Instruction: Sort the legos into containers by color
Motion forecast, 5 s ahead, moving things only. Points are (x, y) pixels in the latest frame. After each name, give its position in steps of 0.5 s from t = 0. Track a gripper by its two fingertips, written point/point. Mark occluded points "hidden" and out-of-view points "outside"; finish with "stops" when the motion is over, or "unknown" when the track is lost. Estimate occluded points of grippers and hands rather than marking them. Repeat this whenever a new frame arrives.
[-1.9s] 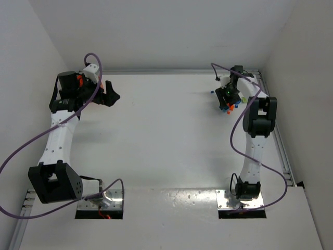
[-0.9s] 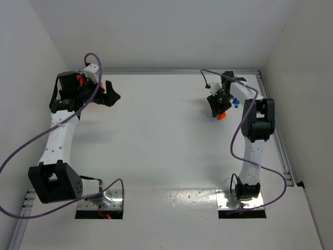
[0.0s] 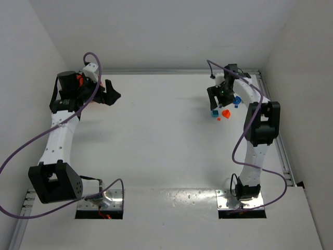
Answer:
teal lego brick: (214, 114) (214, 114) (214, 114) (213, 114) (196, 109) (168, 106) (161, 110) (157, 113) (156, 111) (156, 109) (148, 109)
robot's left gripper: (105, 89)/(120, 94) (105, 88)/(120, 93) (105, 88)/(120, 93) (105, 89)/(120, 94) (121, 102)/(133, 108) (143, 109)/(154, 120) (146, 109)/(157, 121) (150, 107)/(159, 117) (152, 107)/(159, 115) (155, 108)/(158, 112) (150, 109)/(154, 113)
robot's right gripper: (212, 109)/(223, 106) (211, 117)/(222, 115) (211, 118)/(219, 116) (214, 115)/(217, 115) (193, 110)/(197, 110) (164, 107)/(165, 109) (158, 112)/(159, 114) (156, 113)/(157, 115) (155, 112)/(156, 114) (155, 111)/(156, 114) (169, 95)/(170, 100)

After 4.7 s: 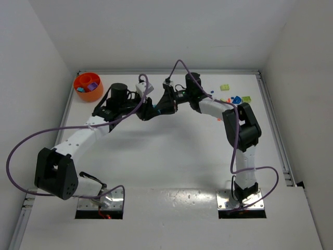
teal lego brick: (156, 109) (146, 109) hidden hidden (83, 89) stops
robot's left gripper: (155, 108)/(159, 112) (138, 107)/(142, 110) (84, 87)/(90, 88) (80, 89)/(85, 89) (79, 87)/(84, 88) (78, 86)/(84, 86) (79, 87)/(87, 87) (82, 83)/(89, 83) (75, 75)/(83, 75) (67, 80)/(81, 79) (75, 84)/(87, 83)
robot's right gripper: (156, 109)/(156, 113) (181, 89)/(181, 95) (188, 91)/(194, 94) (189, 95)/(196, 97) (189, 96)/(196, 98) (189, 96)/(196, 98) (189, 97)/(196, 99) (189, 98)/(196, 100) stops

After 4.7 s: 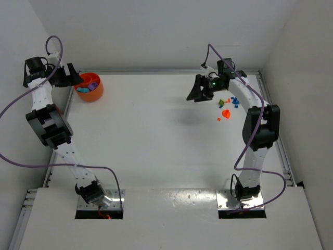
robot's left gripper: (70, 82)/(83, 80) (78, 83)/(90, 82) (89, 88)/(98, 86) (93, 87)/(102, 86) (90, 90)/(100, 89) (86, 89)/(98, 89) (86, 92)/(98, 91) (84, 93)/(96, 92) (69, 87)/(84, 86) (90, 84)/(103, 85) (97, 88)/(109, 88)

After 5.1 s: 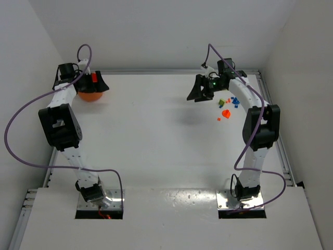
robot's left gripper: (96, 88)/(108, 88) (90, 87)/(104, 87) (87, 87)/(101, 87) (79, 90)/(95, 89) (83, 79)/(99, 79) (94, 83)/(108, 81) (97, 85)/(111, 83) (96, 86)/(110, 84) (94, 86)/(109, 84) (88, 88)/(103, 86) (83, 88)/(99, 86)

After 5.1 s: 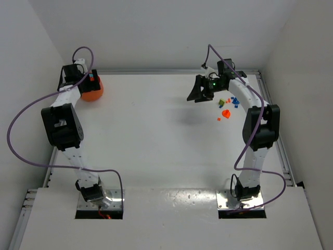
lime green lego plate: (222, 102) (222, 102) (222, 102) (222, 102) (222, 102) (215, 110) (211, 115) (211, 115) (211, 116) (204, 119) (182, 127)
tiny orange lego: (219, 119) (219, 119) (219, 119) (219, 119) (219, 119) (219, 119) (219, 119) (219, 120) (222, 123) (225, 128) hidden
robot's left gripper: (83, 88)/(99, 86) (84, 89)/(100, 87) (82, 79)/(99, 78) (97, 82)/(114, 87) (106, 91)/(121, 96) (109, 92)/(123, 98) (107, 94)/(122, 98) (106, 93)/(121, 97) (105, 94)/(121, 98) (113, 103)/(126, 108) (145, 112)/(149, 125)
robot's right gripper: (188, 100)/(195, 101) (188, 100)/(195, 101) (188, 100)/(195, 101) (208, 103)/(215, 102) (223, 96)/(229, 94) (221, 100)/(227, 97) (213, 111)/(222, 110) (209, 114)/(219, 113) (208, 117)/(217, 117) (203, 118)/(206, 118) (174, 127)/(175, 127)

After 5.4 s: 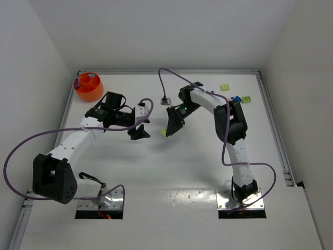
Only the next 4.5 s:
lime green lego plate: (165, 133) (158, 142) (159, 143) (158, 144) (159, 143) (159, 144) (148, 135) (114, 104) (90, 84) (85, 85)
robot's left gripper: (150, 122)/(150, 136) (156, 132)/(154, 143) (156, 138)/(153, 149) (156, 137)/(154, 147) (157, 139)/(155, 145) (158, 140)/(157, 145) (153, 143)/(153, 147) (112, 104)/(114, 108) (83, 83)/(86, 86) (77, 87)/(80, 90)
robot's right gripper: (167, 136)/(168, 136) (161, 144)/(162, 145) (161, 145)/(161, 145) (160, 146)/(161, 146) (160, 145)/(160, 146) (160, 146)/(161, 146) (160, 137)/(162, 137) (173, 117)/(178, 117) stops

